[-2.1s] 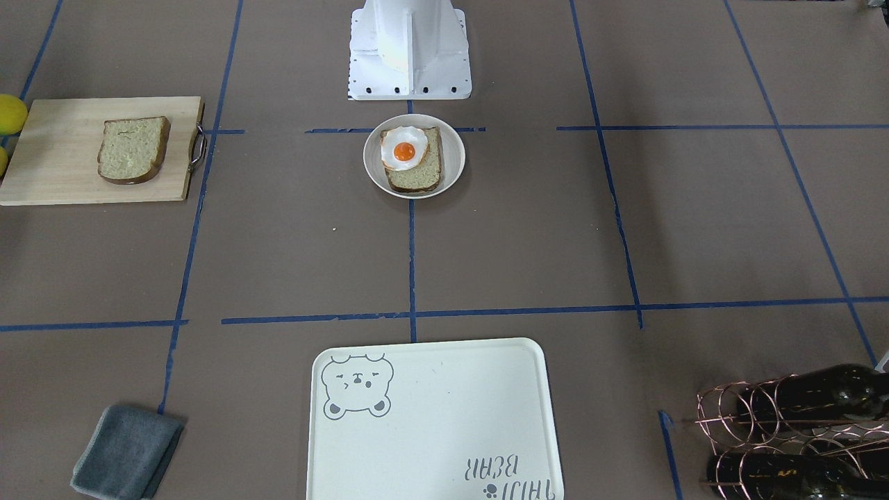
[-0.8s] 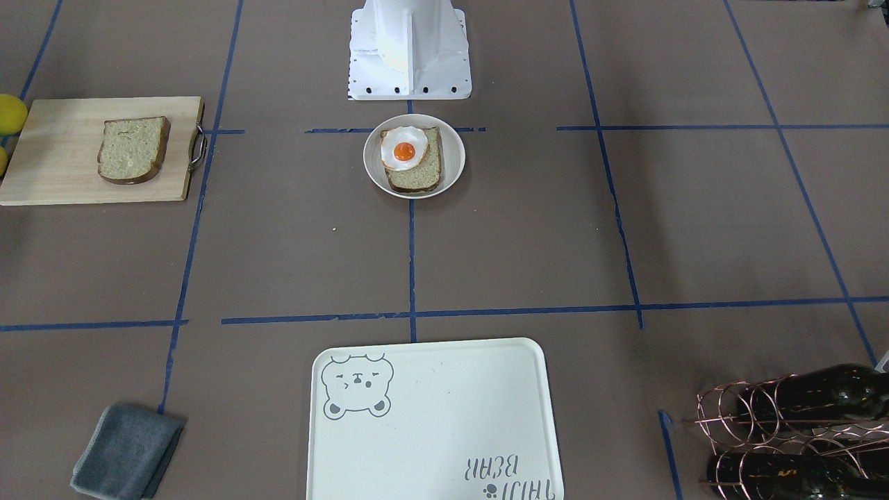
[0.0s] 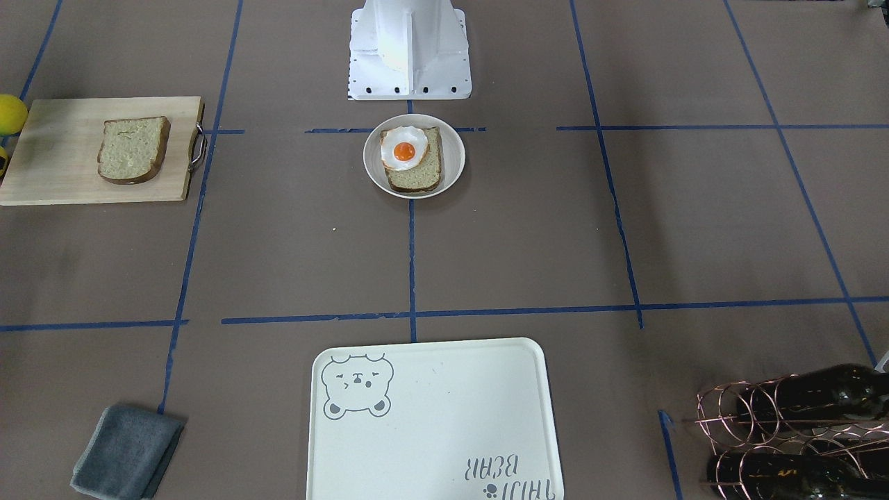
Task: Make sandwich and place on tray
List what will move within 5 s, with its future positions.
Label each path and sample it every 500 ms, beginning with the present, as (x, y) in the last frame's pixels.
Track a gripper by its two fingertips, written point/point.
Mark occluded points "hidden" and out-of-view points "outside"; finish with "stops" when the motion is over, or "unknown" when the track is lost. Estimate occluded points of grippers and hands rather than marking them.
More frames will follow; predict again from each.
top bread slice: (133, 149) (133, 149) (133, 149) (133, 149) (133, 149) (133, 149) (134, 148) (138, 148) (147, 147) (174, 144) (201, 142)
robot's right gripper: outside (54, 156)/(12, 166) (84, 154)/(47, 164) (103, 151)/(72, 161) (109, 153)/(83, 162) (109, 154)/(89, 161) (113, 153)/(95, 160) (115, 153)/(100, 159) (111, 155)/(109, 155) (119, 149)/(118, 150) (158, 137)/(157, 138)

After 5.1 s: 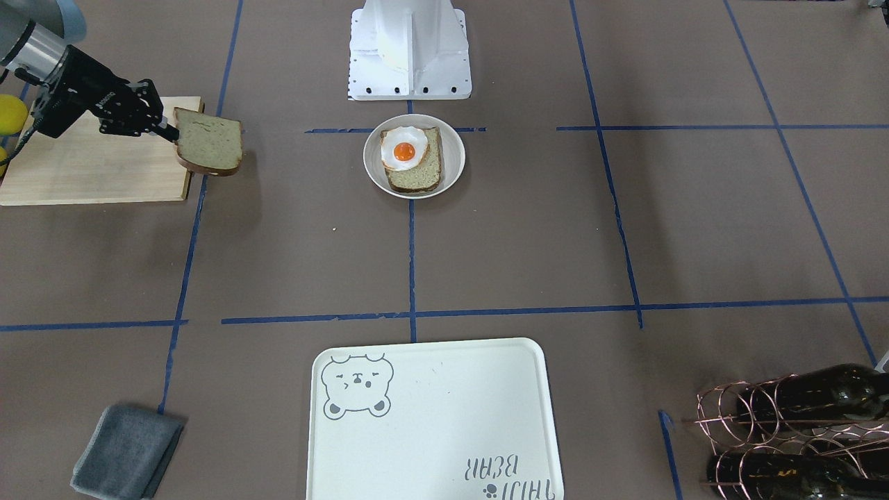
top bread slice: (208, 142) (309, 145) (385, 140) (429, 133) (418, 139) (415, 141) stops
robot's left gripper: outside outside outside outside outside outside outside outside outside outside outside/(858, 154)
robot's right gripper: (175, 139)/(174, 140) (284, 148)/(283, 148) (401, 125)/(400, 126) (406, 129)/(405, 130) (396, 135)/(395, 136) (390, 138)/(389, 139) (395, 134)/(378, 143) (377, 152)/(336, 167) (296, 187)/(246, 203) (103, 204)/(45, 227) outside

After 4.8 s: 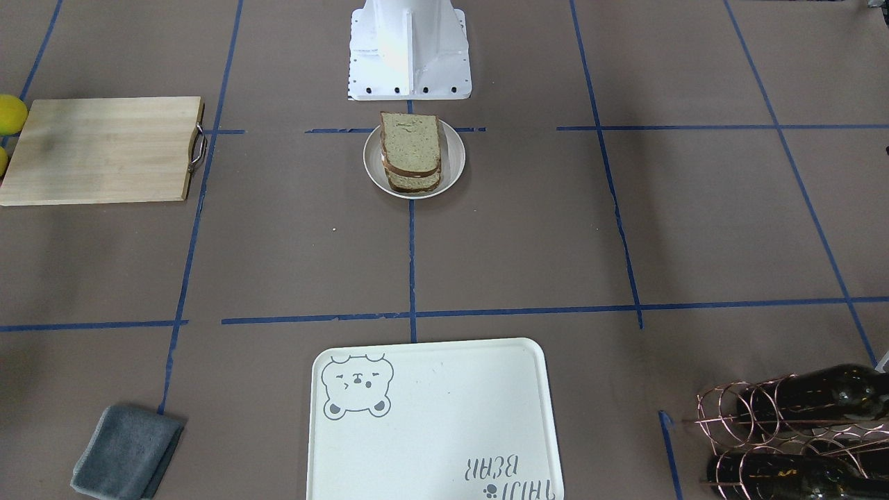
robot's left gripper: outside (816, 181)/(770, 154) (658, 180)/(619, 159) (548, 166)/(512, 150) (511, 166)/(483, 158) (481, 164)/(455, 156) (469, 161)/(451, 156) (466, 160)/(450, 156) (457, 158)/(452, 157) stops

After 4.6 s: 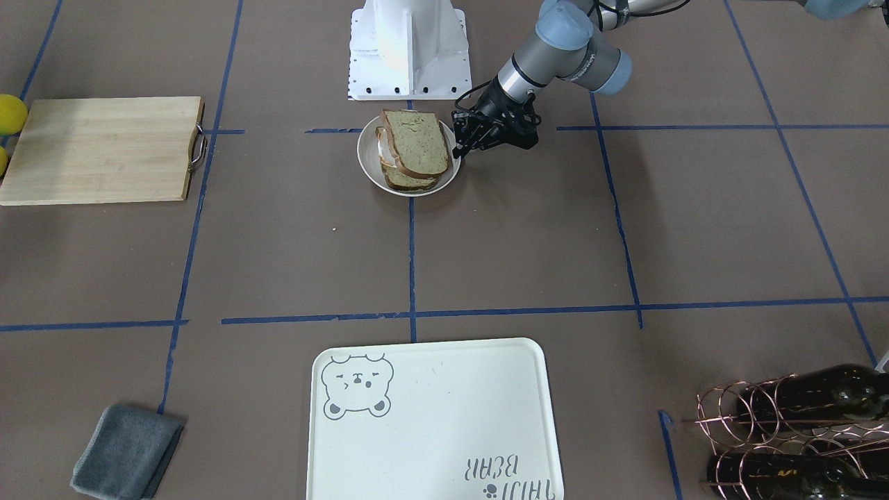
top bread slice: (417, 143) (418, 151) (420, 186) (422, 271) (423, 356) (430, 394) (436, 413) (438, 421) stops
white round plate: (408, 154) (412, 163) (414, 197) (416, 281) (418, 366) (425, 404) (430, 422) stops
bottom bread slice: (408, 157) (411, 166) (413, 201) (416, 285) (418, 370) (425, 408) (430, 426) stops
fried egg: (400, 147) (403, 156) (405, 191) (406, 276) (407, 360) (413, 399) (417, 418) stops
robot's left gripper: (452, 155)/(451, 155) (457, 165)/(456, 164) (480, 201)/(478, 200) (478, 276)/(476, 276) (482, 357)/(480, 358) (495, 403)/(493, 404) (495, 413)/(486, 414) (509, 409)/(462, 410) (541, 322)/(487, 315) (633, 210)/(580, 194) (806, 200)/(745, 185)

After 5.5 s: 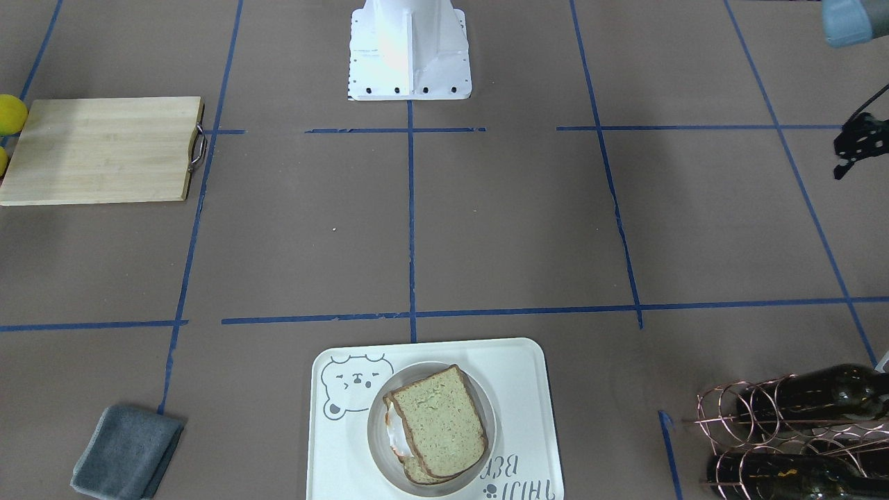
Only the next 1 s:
robot's left gripper: outside/(870, 151) outside/(876, 135) outside/(878, 134)

